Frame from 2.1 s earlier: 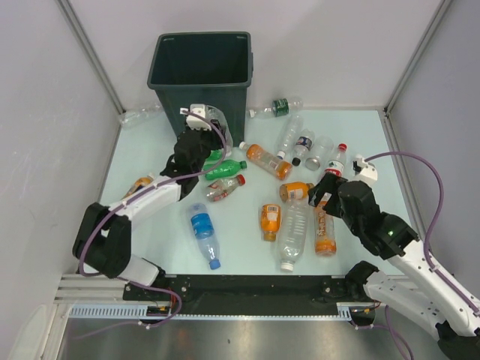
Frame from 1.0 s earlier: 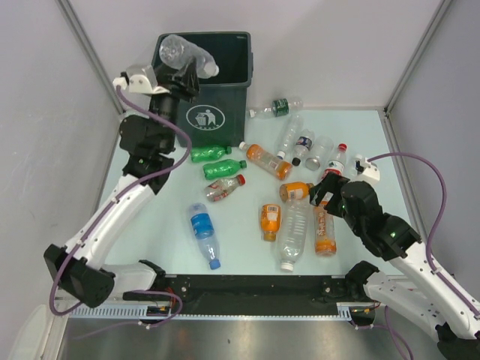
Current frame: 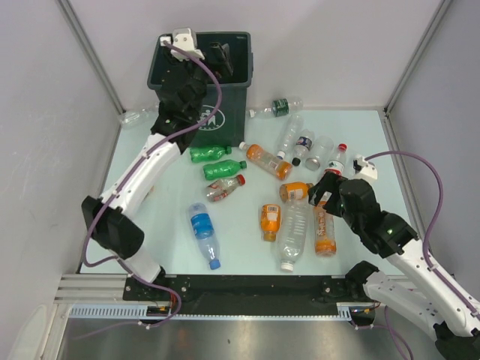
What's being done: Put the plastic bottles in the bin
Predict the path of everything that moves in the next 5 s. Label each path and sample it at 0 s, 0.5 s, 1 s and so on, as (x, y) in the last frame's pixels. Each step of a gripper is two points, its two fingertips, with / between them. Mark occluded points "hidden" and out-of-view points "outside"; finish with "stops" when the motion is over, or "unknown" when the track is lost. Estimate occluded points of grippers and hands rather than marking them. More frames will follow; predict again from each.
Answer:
small orange juice bottle: (270, 221) (270, 221) (270, 221) (270, 221) (268, 222) (265, 223) (264, 222) (256, 194) (241, 121) (228, 82) (225, 66)
robot's left gripper: (196, 47)/(227, 44) (165, 104)/(196, 102) (172, 162)/(200, 163) (175, 163)/(202, 166) (175, 164)/(203, 166) (176, 164)/(203, 166) (176, 165)/(203, 168) (172, 166)/(199, 168) (171, 167)/(198, 168) (174, 168)/(201, 170) (177, 169)/(204, 172)
robot's right gripper: (310, 190)/(335, 199) (292, 197)/(316, 202) (266, 209)/(291, 208) (256, 207)/(281, 205) (253, 211)/(276, 211) (254, 218)/(276, 218) (256, 219)/(274, 218) (246, 196)/(264, 194) (230, 110)/(252, 108) (215, 76)/(236, 72) (212, 57)/(232, 54)

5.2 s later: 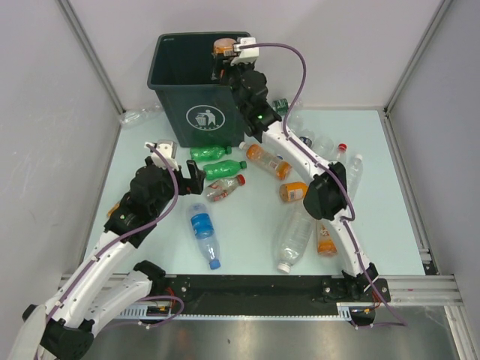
slim clear bottle with white cap: (349, 181) (349, 181) (349, 181) (349, 181) (349, 181) (349, 181) (349, 180) (349, 171) (351, 135) (304, 78) (245, 51)
robot's right gripper: (214, 54)/(236, 52) (219, 54)/(247, 51) (258, 71)/(292, 72) (310, 141)/(340, 148) (346, 176)/(367, 188) (340, 182)/(359, 193) (341, 185)/(355, 194) (345, 183)/(355, 190) (343, 145)/(354, 152) (291, 82)/(305, 84) (242, 74)/(256, 71)

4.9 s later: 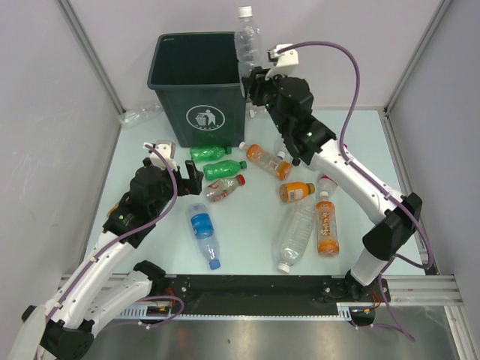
water bottle with blue label: (205, 235) (205, 235) (205, 235) (205, 235) (205, 235) (205, 235) (205, 235) (204, 234) (203, 233) (196, 206) (192, 149)
robot's left gripper: (175, 171)/(202, 172) (175, 171)/(202, 172) (175, 171)/(202, 173) (175, 171)/(202, 173) (174, 171)/(201, 172) (173, 174)/(200, 173) (182, 222)/(205, 214) (189, 229)/(209, 221) (197, 224)/(204, 221) (188, 204)/(197, 202) (181, 140)/(191, 138)
robot's right gripper: (247, 77)/(261, 75) (225, 57)/(239, 55) (215, 61)/(244, 56) (233, 55)/(265, 51) (281, 94)/(314, 95) (315, 142)/(346, 149) (312, 162)/(341, 168) (312, 168)/(341, 174) (314, 167)/(341, 175) (314, 168)/(341, 176) (312, 164)/(338, 172)

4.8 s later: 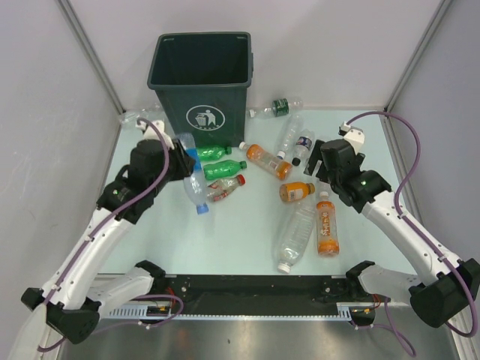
water bottle with blue label: (193, 173) (191, 95) (186, 85) (181, 75) (179, 71) stops
robot's left gripper: (184, 161)/(193, 160) (179, 85)/(192, 84) (159, 29)/(173, 22) (149, 34)/(177, 22) (135, 51)/(165, 40) (130, 133)/(158, 120) (123, 178)/(148, 166) (125, 198)/(144, 181) (130, 216)/(136, 192) (133, 219)/(130, 195) (123, 210)/(120, 185)
robot's right gripper: (312, 164)/(338, 172) (313, 163)/(339, 171) (315, 161)/(341, 170) (317, 161)/(342, 170) (316, 164)/(343, 174) (312, 171)/(339, 181) (306, 181)/(333, 190) (304, 186)/(330, 196) (300, 186)/(325, 197) (291, 184)/(315, 194) (285, 185)/(309, 194)

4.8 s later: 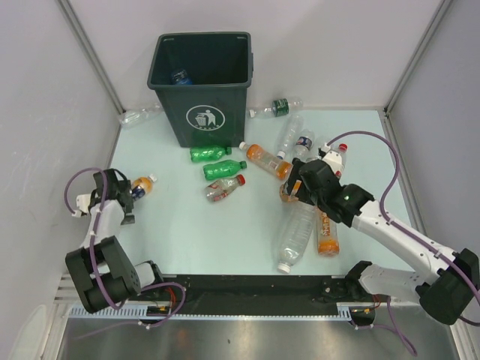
orange bottle with navy label: (131, 196) (130, 195) (128, 193) (127, 191) (123, 185) (122, 154) (145, 118) (154, 52) (205, 48) hidden hidden
robot's left gripper: (130, 215)/(127, 190) (124, 210)/(119, 185) (127, 209)/(120, 186) (128, 203)/(123, 186) (122, 195)/(120, 184) (116, 166)/(119, 154) (147, 123)/(156, 117) (151, 56)/(159, 50) (197, 40)/(211, 31) (207, 43)/(230, 34) (182, 69)/(207, 62)
robot's right gripper: (286, 185)/(310, 194) (283, 186)/(308, 193) (286, 184)/(310, 193) (286, 183)/(310, 192) (285, 184)/(309, 192) (287, 184)/(311, 192) (290, 183)/(313, 192) (294, 180)/(317, 190) (299, 177)/(323, 187) (303, 176)/(328, 186) (314, 176)/(340, 188)

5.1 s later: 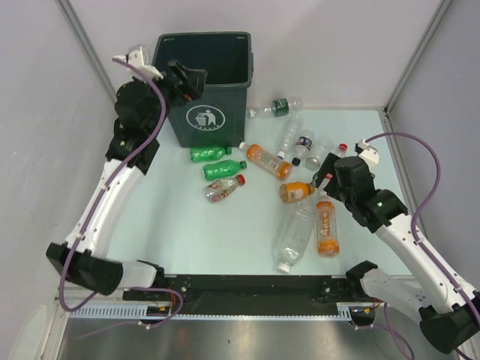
small clear bottle with red cap: (224, 188) (224, 188) (225, 188) (225, 188) (227, 187) (230, 186) (231, 183) (231, 183) (230, 182) (227, 177) (232, 137)
robot's left gripper: (179, 78)/(204, 71) (176, 132)/(201, 127) (185, 164)/(208, 160) (208, 187)/(231, 188) (205, 188)/(228, 191) (212, 191)/(235, 195) (212, 184)/(234, 191) (216, 186)/(234, 192) (220, 179)/(236, 184) (220, 174)/(234, 179) (218, 131)/(234, 136)
robot's right gripper: (315, 176)/(341, 188) (325, 178)/(350, 192) (325, 181)/(350, 195) (325, 182)/(350, 196) (324, 183)/(349, 197) (324, 185)/(349, 198) (327, 184)/(351, 198) stops

